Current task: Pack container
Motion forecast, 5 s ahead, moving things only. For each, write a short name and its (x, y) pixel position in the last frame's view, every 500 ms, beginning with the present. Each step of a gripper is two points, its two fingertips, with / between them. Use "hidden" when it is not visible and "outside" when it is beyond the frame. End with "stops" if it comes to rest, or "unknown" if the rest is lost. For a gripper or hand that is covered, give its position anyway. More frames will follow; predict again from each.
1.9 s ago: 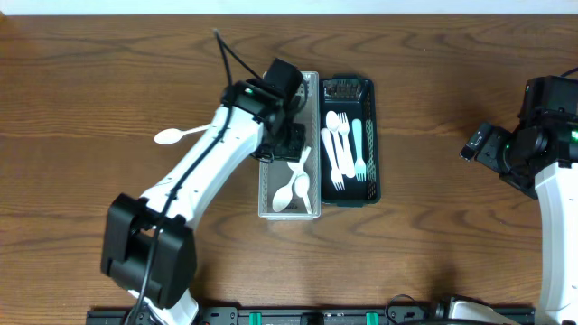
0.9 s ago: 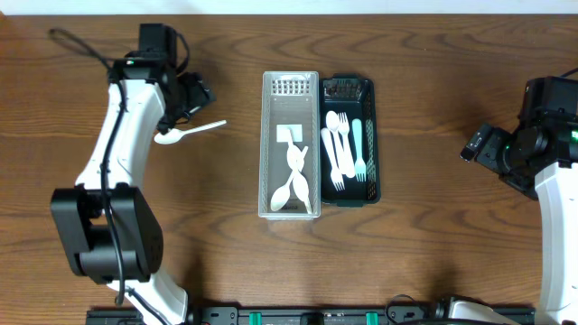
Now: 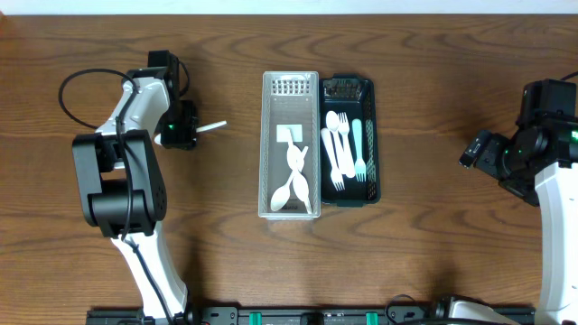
white plastic spoon: (188, 132) (190, 152) (192, 153) (237, 153) (281, 153) (292, 173) stops
robot's left gripper: (190, 145)/(191, 127) (191, 152)/(191, 148) (195, 151)/(196, 151) (231, 118)/(233, 119) (284, 144)/(286, 145) (267, 146)/(294, 151) (168, 145)/(204, 144) (75, 212)/(144, 203) (67, 221)/(138, 211) stops
robot's right gripper: (470, 160)/(516, 185) (469, 164)/(515, 190) (469, 164)/(515, 189) (469, 164)/(515, 189) (469, 164)/(515, 190) (467, 159)/(514, 183) (460, 124)/(511, 132) (500, 187)/outside (485, 208)/(562, 200) (488, 207)/(556, 208) (504, 199)/(573, 210)

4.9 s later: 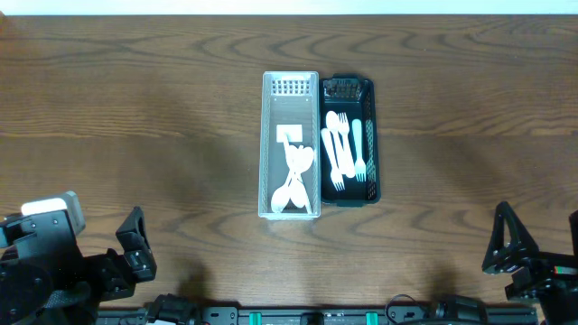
robot's left gripper: (67, 221)/(138, 211) (67, 221)/(137, 211) (67, 221)/(137, 211) (67, 221)/(137, 211) (67, 221)/(137, 211) (67, 221)/(137, 211) (70, 210)/(137, 197) (107, 205)/(161, 192) (125, 196)/(172, 183) (134, 198)/(179, 185) (134, 195)/(178, 182)
robot's right gripper: (503, 201)/(572, 210) (476, 214)/(539, 222) (440, 193)/(489, 195) (411, 198)/(455, 194) stops

